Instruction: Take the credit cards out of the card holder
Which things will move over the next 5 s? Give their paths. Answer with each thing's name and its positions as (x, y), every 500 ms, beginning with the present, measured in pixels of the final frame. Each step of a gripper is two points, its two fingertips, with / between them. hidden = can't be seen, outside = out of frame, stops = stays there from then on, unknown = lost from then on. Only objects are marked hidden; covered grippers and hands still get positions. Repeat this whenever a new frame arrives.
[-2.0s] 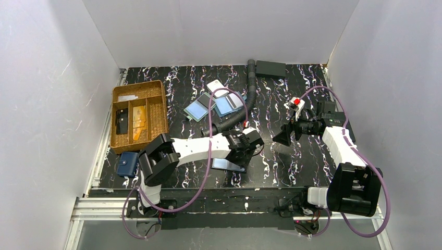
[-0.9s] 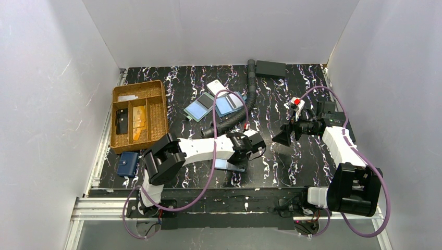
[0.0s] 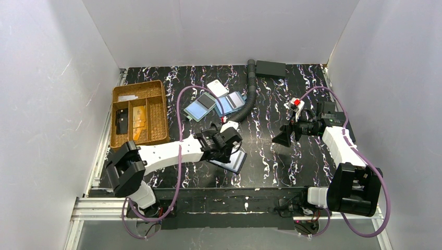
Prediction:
left gripper: (228, 162)/(222, 158) (232, 170)/(240, 159) (231, 170)/(238, 159) (229, 169)/(233, 159) (230, 169)/(236, 160) (232, 171)/(241, 163) (233, 171)/(243, 164) (229, 169)/(238, 162) (226, 168)/(232, 160) (218, 165)/(224, 153) (215, 164)/(222, 156)
right gripper: (272, 140)/(288, 146) (271, 141)/(288, 146) (271, 141)/(288, 147) (271, 142)/(288, 147) (271, 142)/(288, 147) (271, 142)/(288, 147) (271, 142)/(288, 147) (271, 142)/(288, 148) (271, 142)/(288, 148) (263, 145)/(280, 150) (238, 144)/(249, 144)

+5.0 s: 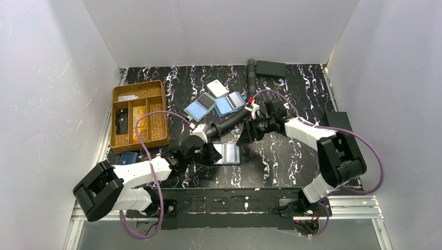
left gripper: (215, 164)/(222, 156) (216, 164)/(222, 159) (217, 164)/(222, 159) (218, 164)/(222, 159) (219, 164)/(225, 159) (212, 166)/(220, 159) (205, 168)/(214, 161) (209, 164)/(218, 159) (210, 164)/(218, 159) (208, 166)/(216, 160) (206, 169)/(215, 162)
right gripper: (237, 144)/(249, 144) (232, 145)/(245, 147) (229, 148)/(242, 149) (226, 151)/(239, 152) (224, 152)/(237, 152) (219, 153)/(232, 153) (215, 152)/(228, 150) (230, 147)/(242, 144) (236, 149)/(248, 146) (235, 150)/(246, 149) (232, 148)/(244, 149)

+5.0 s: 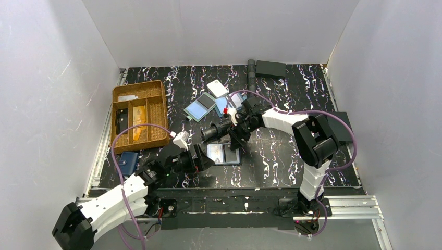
dark card holder with clear sleeves: (224, 154) (223, 155) (226, 158) (228, 161) stops
white credit card: (215, 153) (215, 154) (218, 157) (220, 160) stops
left gripper: (206, 169)/(215, 162) (205, 170)/(214, 163) (210, 168)/(219, 163) (213, 167)/(222, 161) (215, 165)/(224, 160) (215, 166)/(224, 161) (215, 166)/(225, 161) (217, 165)/(226, 160) (217, 164)/(227, 160) (215, 165)/(223, 160) (214, 167)/(221, 162)
right gripper: (232, 148)/(244, 149) (232, 146)/(240, 145) (235, 149)/(242, 146) (239, 151)/(246, 147) (244, 150)/(253, 146) (240, 148)/(251, 145) (233, 153)/(246, 150) (230, 153)/(245, 150) (229, 155)/(243, 150) (228, 155)/(242, 150) (226, 153)/(239, 150)

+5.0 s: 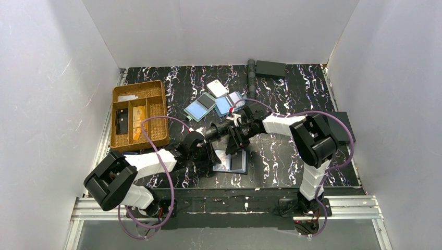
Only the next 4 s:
white credit card: (222, 160) (223, 160) (224, 160) (225, 160) (226, 160) (228, 160) (230, 159) (234, 154) (238, 149)
right gripper: (226, 153)/(239, 150) (225, 153)/(238, 150) (226, 153)/(238, 150) (226, 153)/(238, 151) (230, 155)/(237, 154) (232, 155)/(238, 154) (234, 155)/(239, 154) (238, 150)/(243, 148) (243, 144)/(247, 143)

